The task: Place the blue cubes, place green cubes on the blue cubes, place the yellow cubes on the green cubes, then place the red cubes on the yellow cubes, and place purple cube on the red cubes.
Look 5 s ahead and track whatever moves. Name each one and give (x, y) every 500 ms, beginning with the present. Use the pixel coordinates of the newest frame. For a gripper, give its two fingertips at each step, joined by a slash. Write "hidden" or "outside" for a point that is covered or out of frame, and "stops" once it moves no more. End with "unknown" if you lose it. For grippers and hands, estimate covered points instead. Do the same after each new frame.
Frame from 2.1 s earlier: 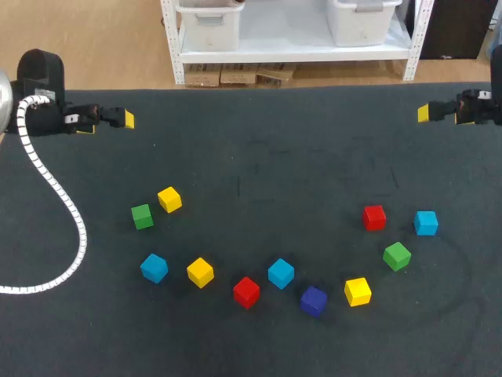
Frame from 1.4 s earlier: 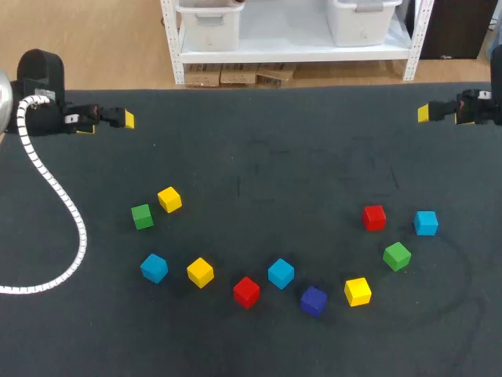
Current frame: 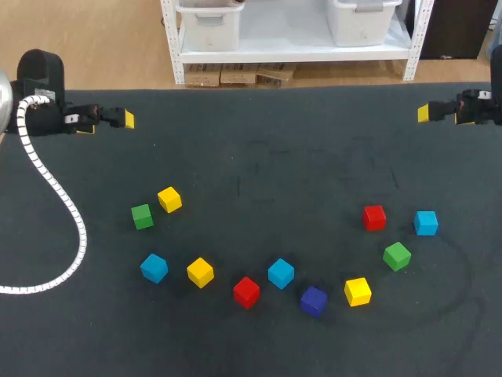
blue cube: (426, 223) (426, 223) (426, 223) (426, 223) (426, 223) (425, 224) (425, 216) (424, 213) (424, 214) (405, 198) (371, 190)
robot's right gripper: (422, 118)/(457, 121) (417, 132)/(452, 126) (436, 181)/(460, 152) (433, 231)/(437, 189) (444, 239)/(427, 200) (435, 231)/(427, 213) (438, 240)/(422, 206) (437, 239)/(421, 201) (428, 225)/(423, 211) (413, 202)/(409, 188) (365, 184)/(361, 171)

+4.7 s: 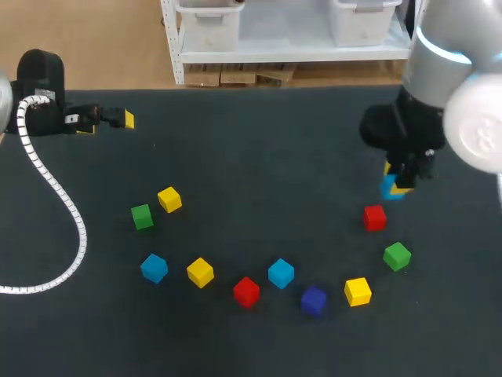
blue cube: (392, 187) (357, 192) (326, 198) (309, 202) (304, 203) (304, 204) (304, 204) (304, 204) (304, 204) hidden hidden
robot's right gripper: (395, 191)/(391, 178) (354, 188)/(350, 176) (328, 201)/(323, 189) (310, 206)/(307, 195) (305, 204)/(303, 193) (305, 210)/(300, 180) (313, 196)/(317, 166) (321, 228)/(326, 196) (304, 279)/(307, 238) (299, 300)/(295, 254) (290, 304)/(282, 257)

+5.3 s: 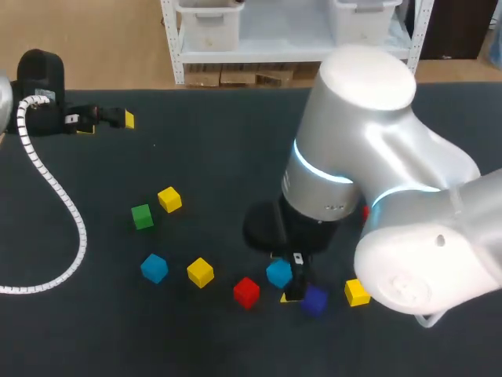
blue cube: (279, 273) (279, 273) (283, 261) (288, 227) (279, 219) (276, 214) stops
robot's right gripper: (287, 300)/(278, 258) (285, 283)/(280, 260) (288, 271)/(285, 250) (290, 236)/(292, 217) (275, 223)/(283, 206) (276, 222)/(286, 206) (269, 230)/(285, 205) (293, 235)/(294, 196) (298, 234)/(281, 198) (286, 236)/(271, 200) (281, 224)/(276, 212)

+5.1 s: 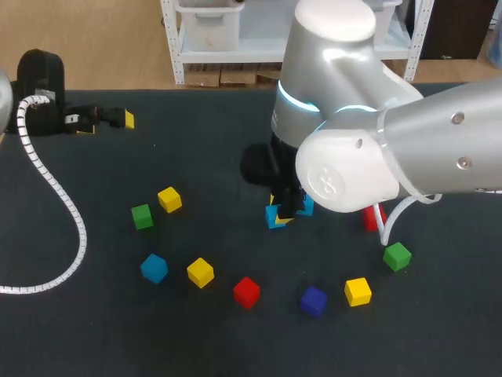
blue cube: (275, 217) (276, 204) stops
robot's right gripper: (280, 221)/(277, 209) (282, 209)/(282, 197) (283, 211)/(283, 196) (297, 201)/(298, 165) (307, 206)/(306, 172) (310, 199)/(309, 184) (311, 198)/(309, 185) (313, 211)/(308, 178) (311, 215)/(306, 190) (311, 208)/(307, 196) (308, 210)/(305, 199)

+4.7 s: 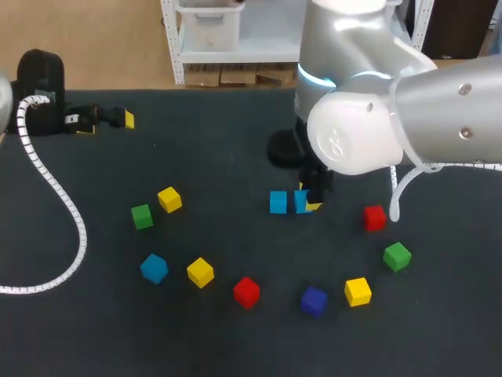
robot's right gripper: (310, 208)/(306, 196) (307, 211)/(304, 200) (305, 212)/(303, 201) (305, 209)/(303, 198) (305, 210)/(303, 197) (308, 213)/(303, 181) (330, 183)/(331, 151) (361, 152)/(373, 124) (378, 153)/(392, 127) (378, 157)/(393, 130) (378, 157)/(393, 130)

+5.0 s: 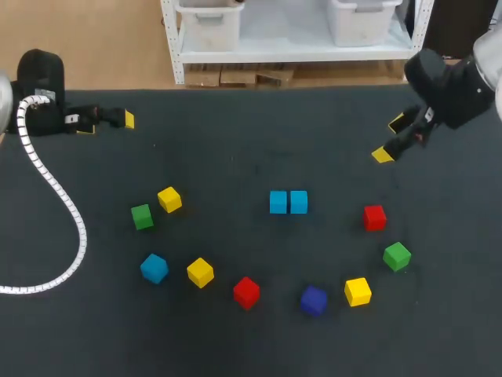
robot's left gripper: (92, 128)/(129, 124) (92, 128)/(129, 124) (92, 128)/(129, 124) (100, 129)/(137, 134) (136, 138)/(174, 152) (131, 200)/(180, 212) (129, 252)/(178, 262) (127, 268)/(172, 279) (125, 263)/(169, 275) (131, 263)/(168, 277) (142, 267)/(157, 273)

